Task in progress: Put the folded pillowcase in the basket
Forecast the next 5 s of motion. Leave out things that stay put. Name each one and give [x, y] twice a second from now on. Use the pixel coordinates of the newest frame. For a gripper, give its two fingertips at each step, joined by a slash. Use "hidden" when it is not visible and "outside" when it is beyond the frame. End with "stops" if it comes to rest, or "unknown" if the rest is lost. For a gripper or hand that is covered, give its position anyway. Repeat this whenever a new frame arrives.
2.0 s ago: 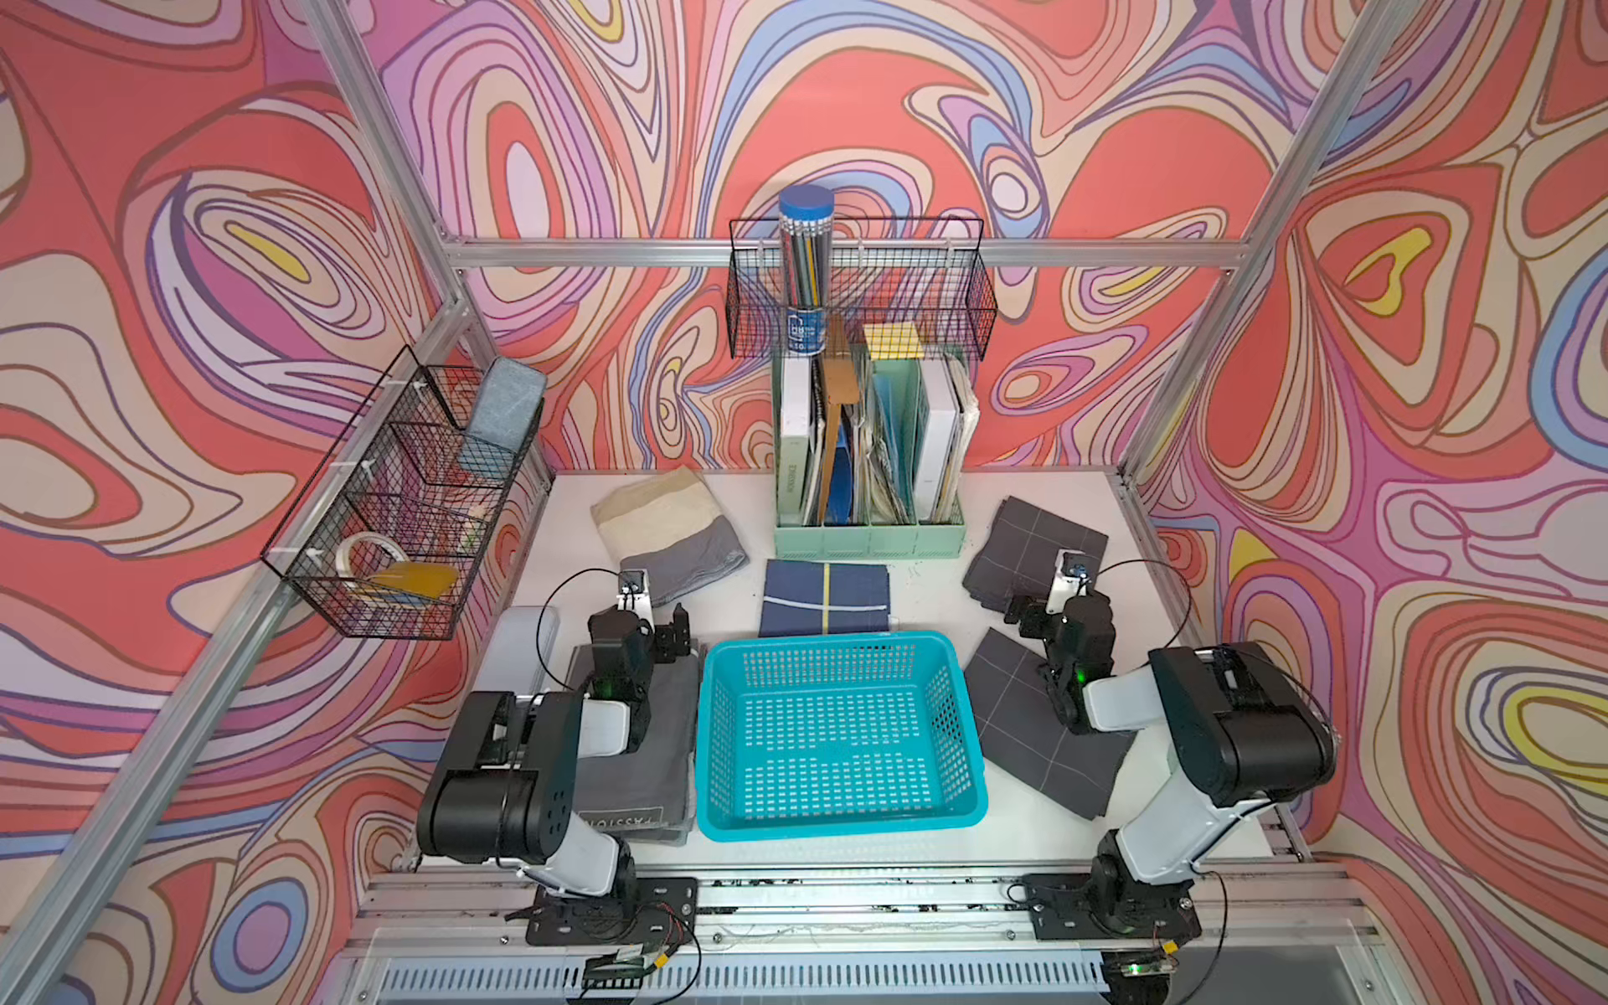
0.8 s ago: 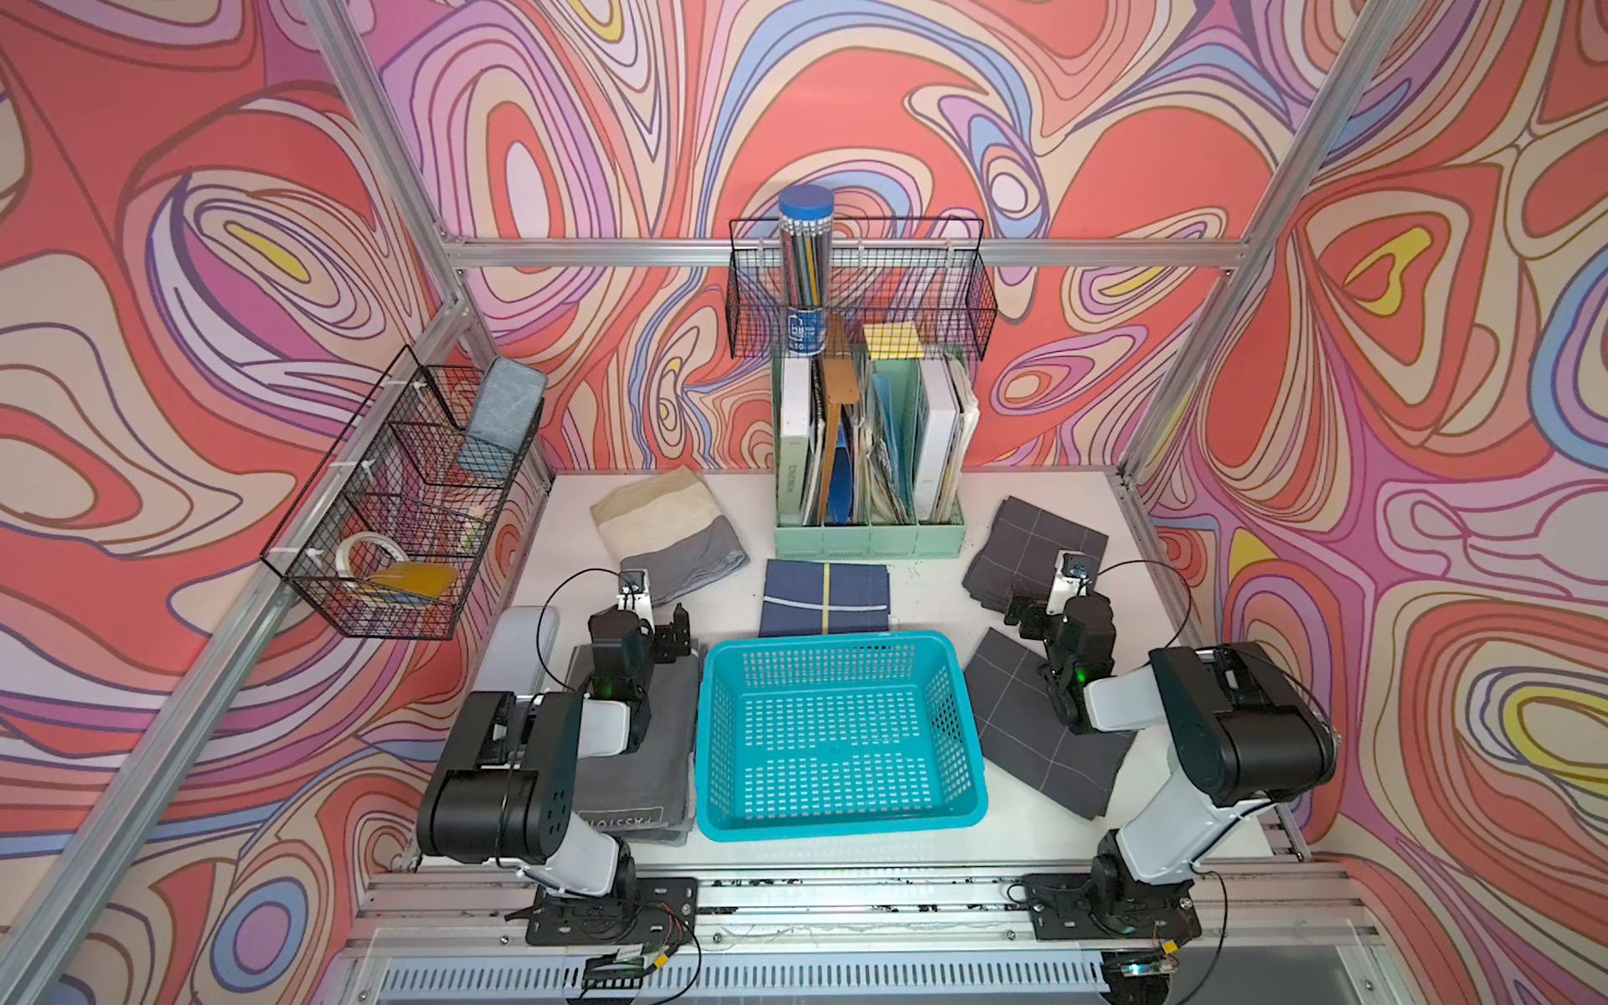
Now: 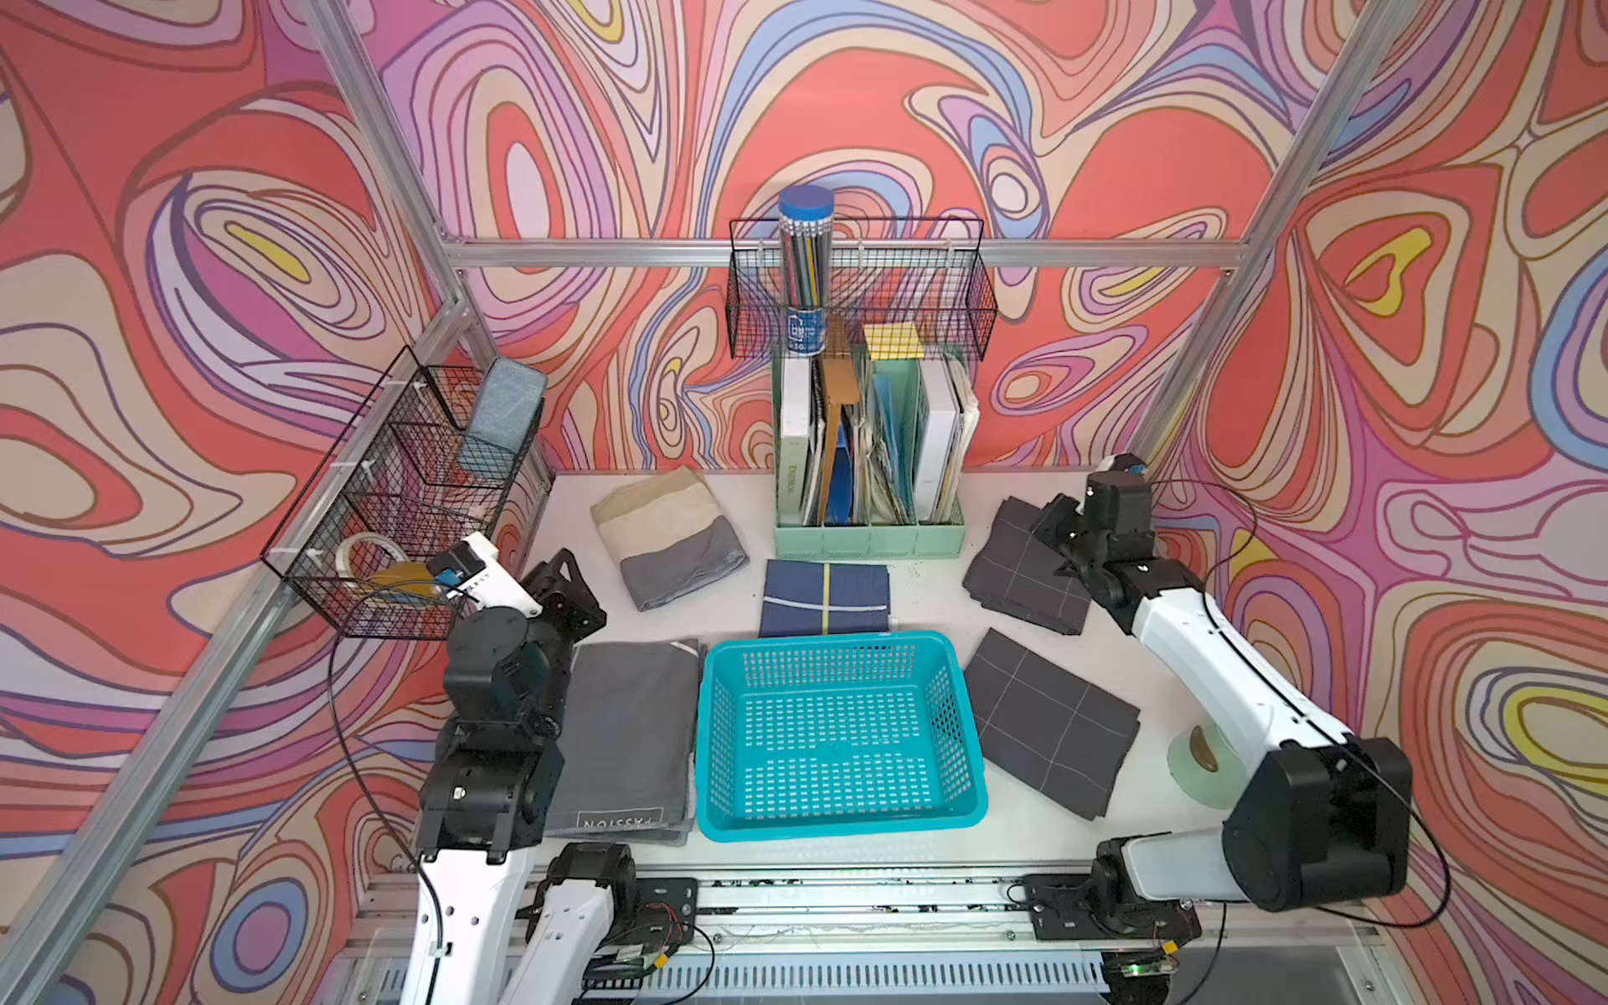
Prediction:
teal plastic basket: [839, 734] [839, 734] [839, 734] [847, 720] [836, 692] [821, 675] [817, 659] [814, 661] [830, 665] stops
robot's left gripper: [549, 562]/[569, 550] [660, 685]/[683, 669] [687, 730]/[725, 711] [721, 713]/[723, 712] [714, 673]/[722, 671] [694, 664]/[704, 663] [694, 653]/[704, 651] [675, 638]/[716, 631] [703, 599]/[745, 592] [716, 612]/[764, 608] [762, 577]/[801, 573]
robot's right gripper: [1048, 508]/[1051, 510] [955, 617]/[993, 630] [948, 697]/[981, 707] [951, 700]/[961, 702] [941, 680]/[949, 682] [920, 668]/[928, 670] [904, 681]/[929, 687] [908, 681]/[941, 689] [974, 660]/[1008, 669] [998, 628]/[1037, 641] [1031, 586]/[1056, 602]

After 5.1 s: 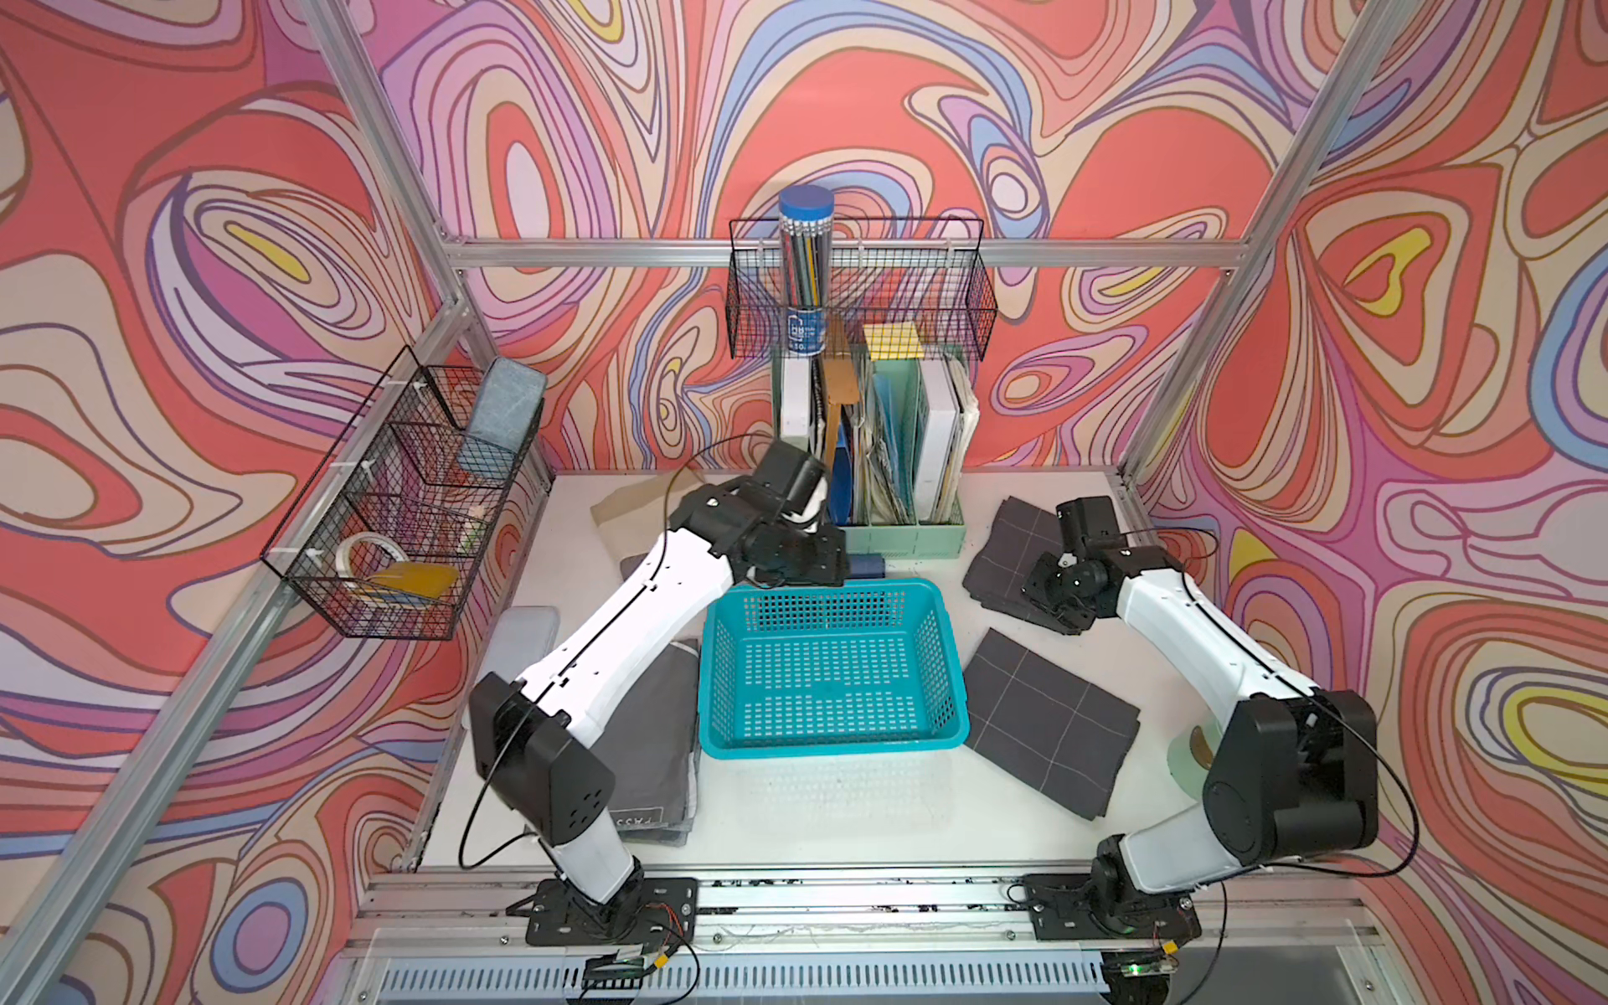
robot's left gripper: [810, 570]/[847, 569] [903, 585]/[940, 589] [913, 583]/[952, 586] [914, 581]/[952, 585] [938, 574]/[976, 576] [950, 587]/[983, 588] [832, 594]/[855, 592] [667, 630]/[698, 618] [634, 636]/[665, 623] stops
robot's right gripper: [1026, 590]/[1050, 605] [1059, 591]/[1088, 616] [1067, 590]/[1091, 612] [1063, 610]/[1064, 611] [1048, 573]/[1064, 597] [1062, 590]/[1078, 609] [1017, 622]/[1017, 622] [945, 623]/[971, 635] [939, 638]/[946, 640] [971, 637]/[980, 638] [980, 627]/[989, 627]

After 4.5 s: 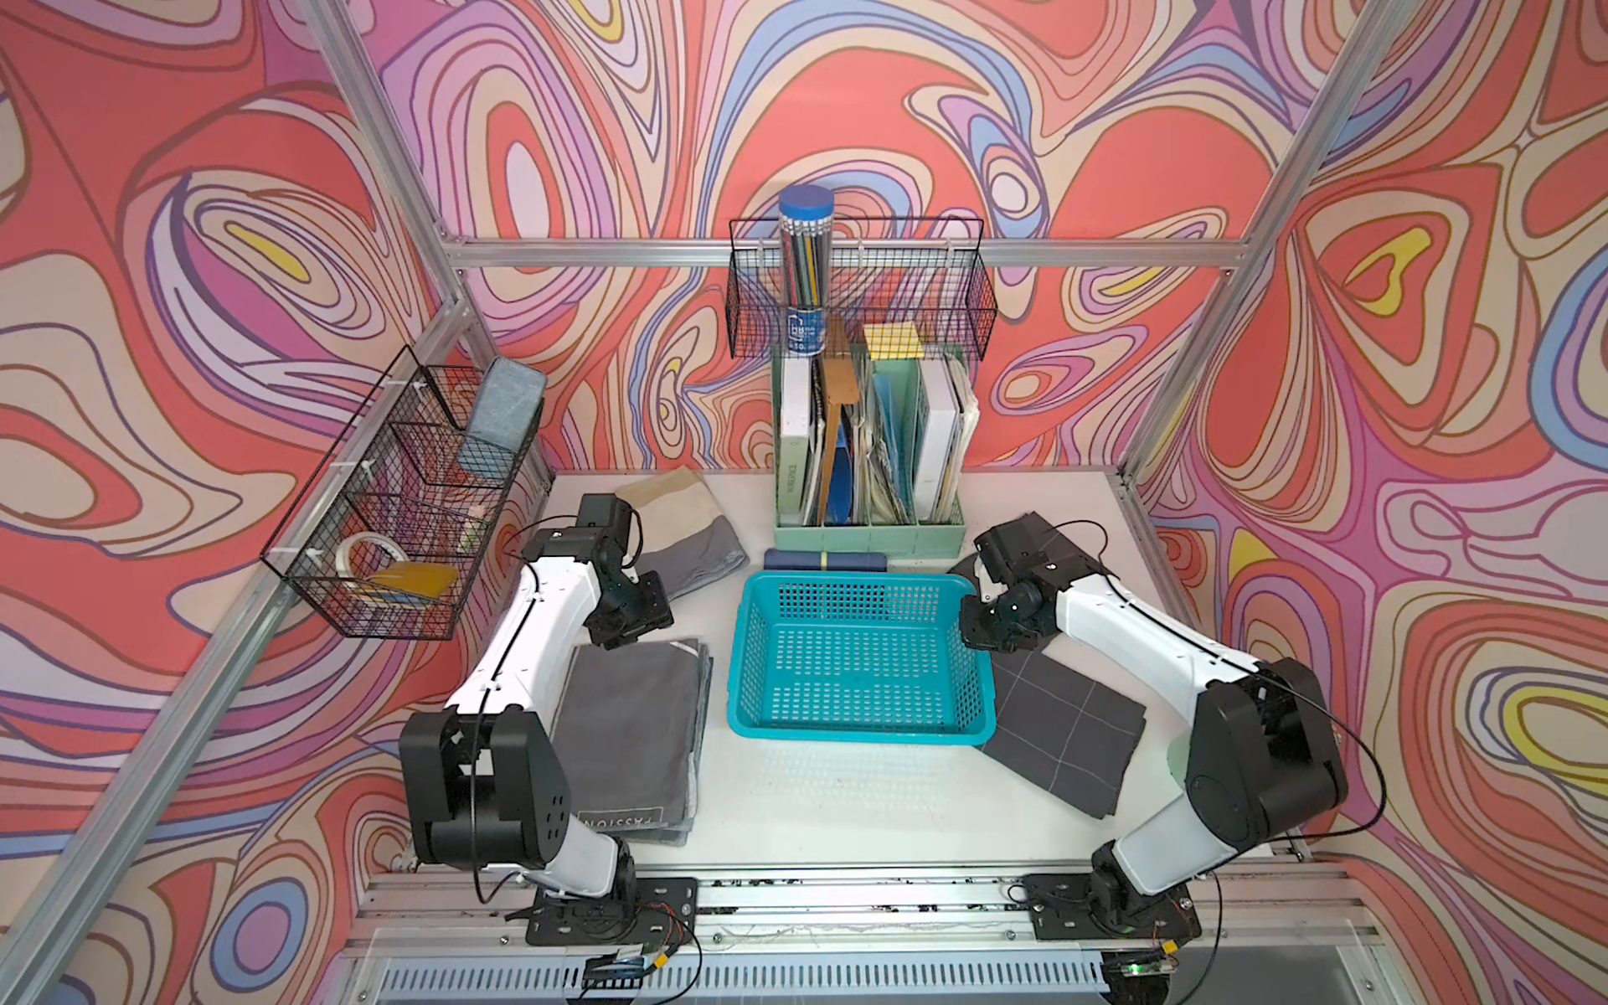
teal plastic basket: [862, 656] [833, 677] [805, 699] [808, 711] stops
small dark checked cloth: [1020, 578] [1026, 577] [1032, 576] [1033, 575] [1027, 578] [1033, 567] [1047, 542] [1054, 524] stops
large dark checked cloth: [1050, 721] [1049, 721] [1048, 721] [1048, 721] [1048, 721] [1048, 721] [1048, 721] [1048, 721] [1049, 720] [1069, 707] [1099, 678]
robot's right gripper: [969, 638]/[977, 639] [981, 626]/[990, 627] [938, 654]/[947, 655] [912, 677]/[944, 678] [1005, 604]/[1005, 604] [1020, 603]/[1020, 603] [1038, 563]/[1038, 563] [1044, 551]/[1047, 553] [1007, 687]/[1007, 687] [1034, 707]/[1034, 707] [1069, 660]/[1069, 660]

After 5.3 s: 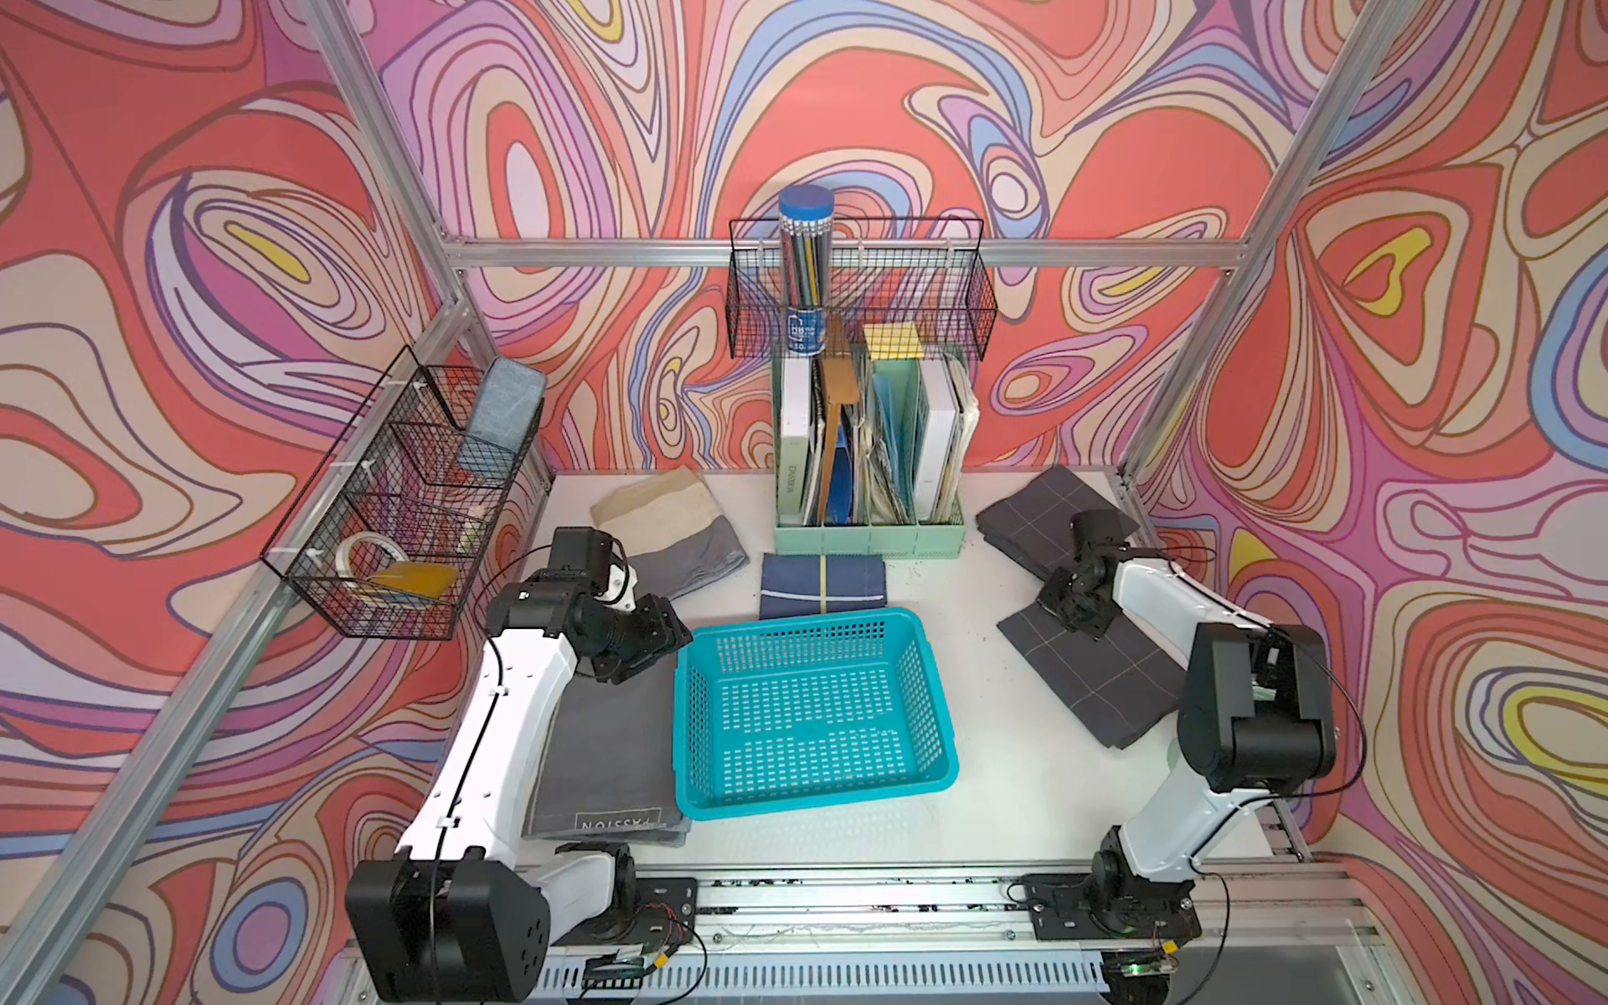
teal plastic basket: [812, 711] [812, 711] [804, 716] [818, 702] [887, 649] [926, 631] stops
robot's left gripper: [656, 658]/[690, 638] [653, 691]/[691, 668] [672, 700]/[708, 679] [670, 675]/[706, 656] [657, 658]/[696, 641] [633, 667]/[675, 649] [621, 689]/[662, 670] [662, 732]/[688, 714] [685, 738]/[710, 723] [615, 644]/[644, 634] [562, 701]/[593, 684]
robot's right gripper: [1055, 617]/[1055, 617] [928, 635]/[949, 640] [915, 672]/[925, 673] [934, 662]/[940, 662] [1014, 633]/[1022, 633] [1040, 605]/[1061, 606] [956, 597]/[977, 597] [929, 609]/[947, 610] [882, 622]/[898, 622] [778, 693]/[795, 686] [687, 734]/[703, 721]

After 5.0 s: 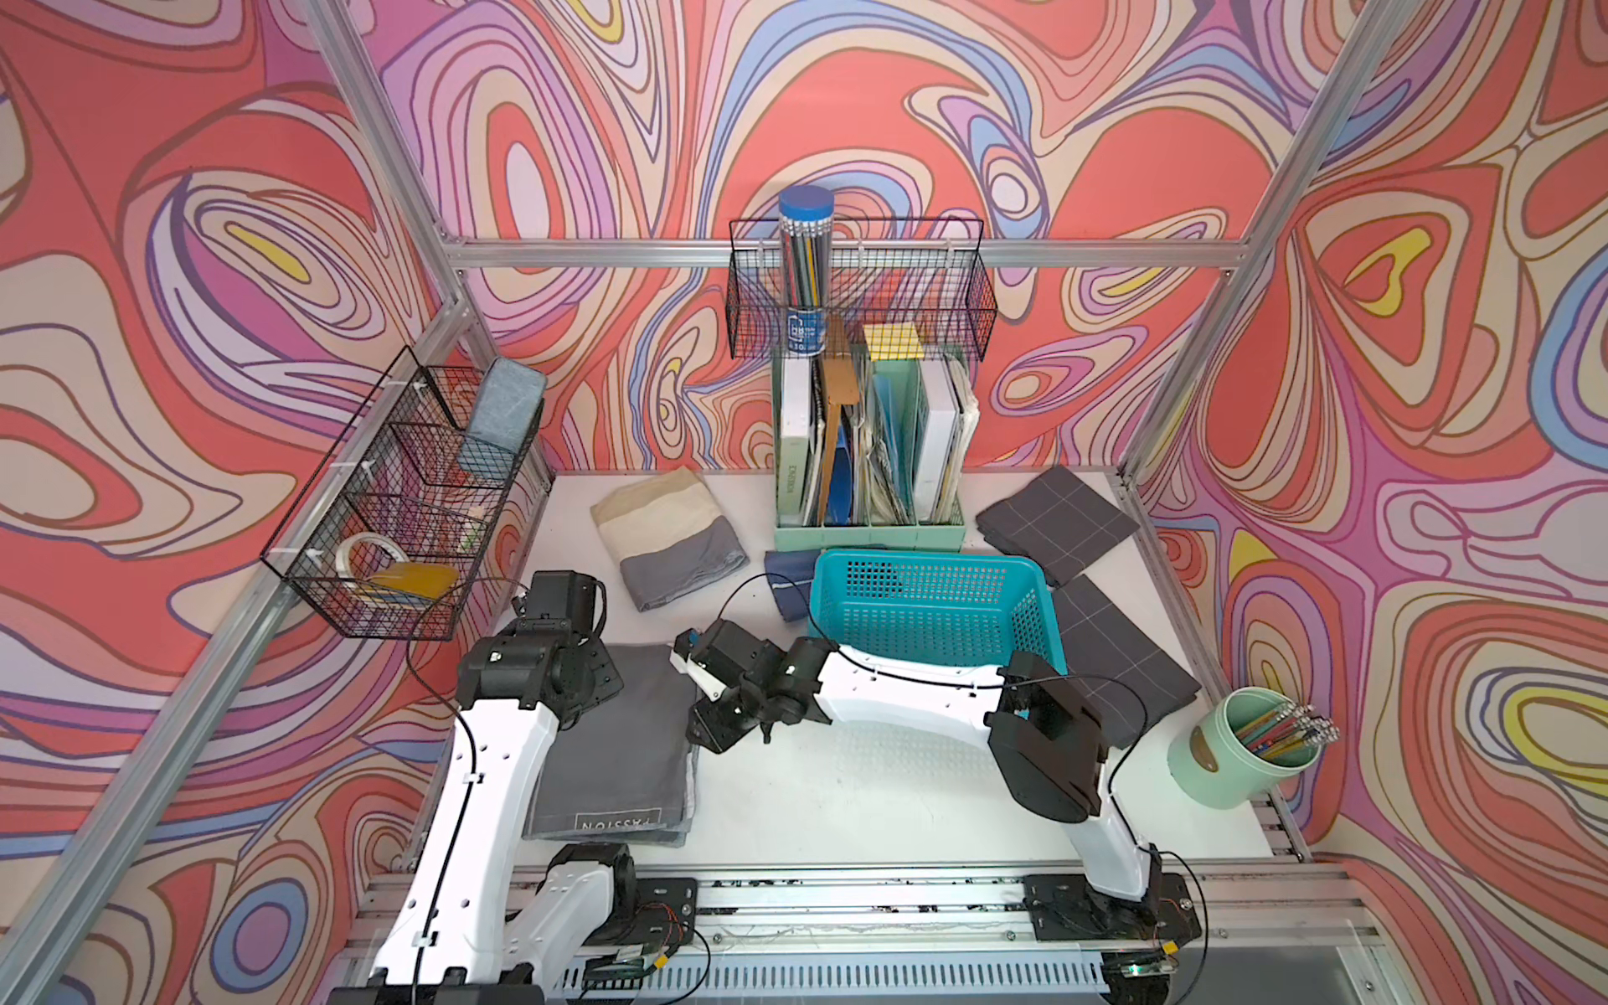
folded grey pillowcase with lettering: [621, 736] [629, 735] [647, 732] [653, 729] [653, 729] [653, 729] [694, 707] [711, 698] [711, 698] [716, 691] [723, 680]
robot's left gripper: [563, 699]/[594, 682] [564, 713]/[595, 695] [578, 717]/[609, 698] [562, 705]/[595, 685] [585, 725]/[615, 702] [620, 739]/[642, 711] [639, 748]/[659, 716] [629, 755]/[656, 720] [619, 770]/[651, 734] [581, 752]/[610, 717] [584, 776]/[614, 738]
robot's right gripper: [691, 736]/[707, 724] [676, 700]/[689, 691] [740, 695]/[751, 687] [713, 659]/[733, 648] [713, 662]/[713, 662] [681, 654]/[681, 654] [752, 653]/[752, 653] [772, 672]/[772, 672] [711, 642]/[711, 642] [688, 747]/[688, 747] [664, 743]/[664, 743]

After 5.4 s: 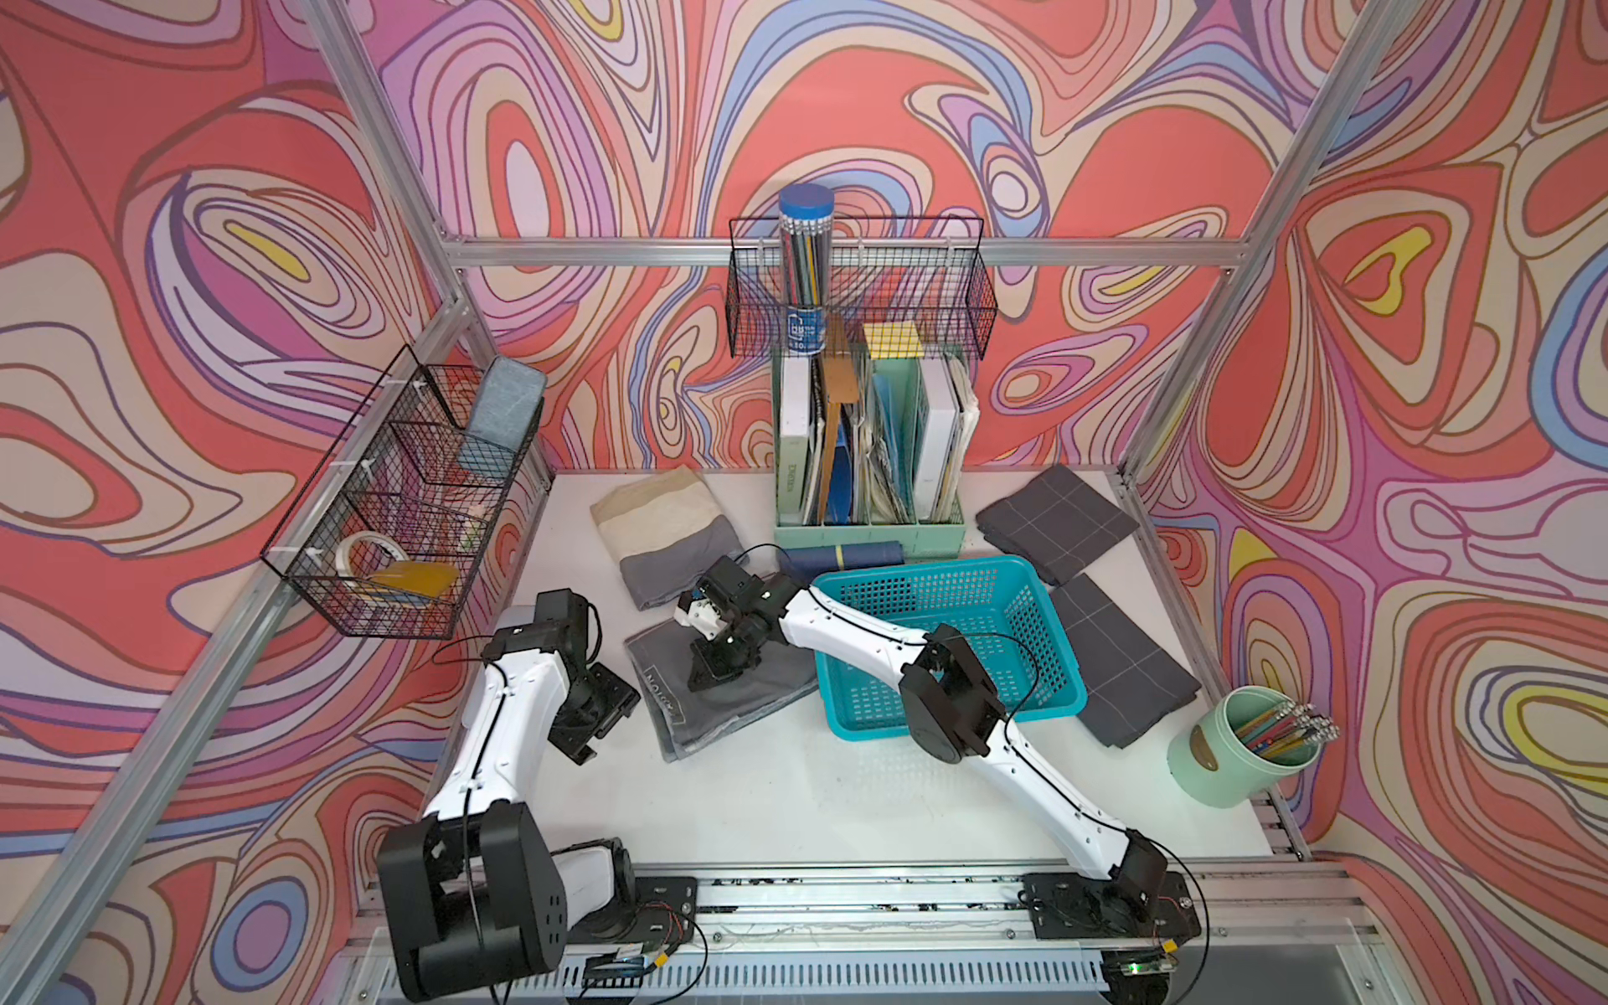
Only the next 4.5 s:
folded grey pillowcase with lettering: [729, 671] [731, 666] [734, 663] [734, 663] [736, 663] [738, 661] [687, 661] [672, 664] stops
robot's left gripper: [594, 753]/[625, 717] [623, 701]/[654, 674] [642, 709]/[676, 688] [637, 714]/[671, 697] [654, 705]/[673, 697] [666, 697]/[667, 697] [614, 671]/[615, 671] [591, 684]/[592, 684] [594, 683]/[595, 683] [604, 686]/[605, 686]
robot's right gripper: [694, 688]/[694, 688] [702, 660]/[702, 660] [749, 619]/[749, 619] [759, 625]/[759, 625] [776, 618]/[776, 618] [788, 604]/[788, 604] [773, 601]/[776, 601] [740, 651]/[759, 646] [730, 661]/[751, 657] [724, 675]/[725, 675]

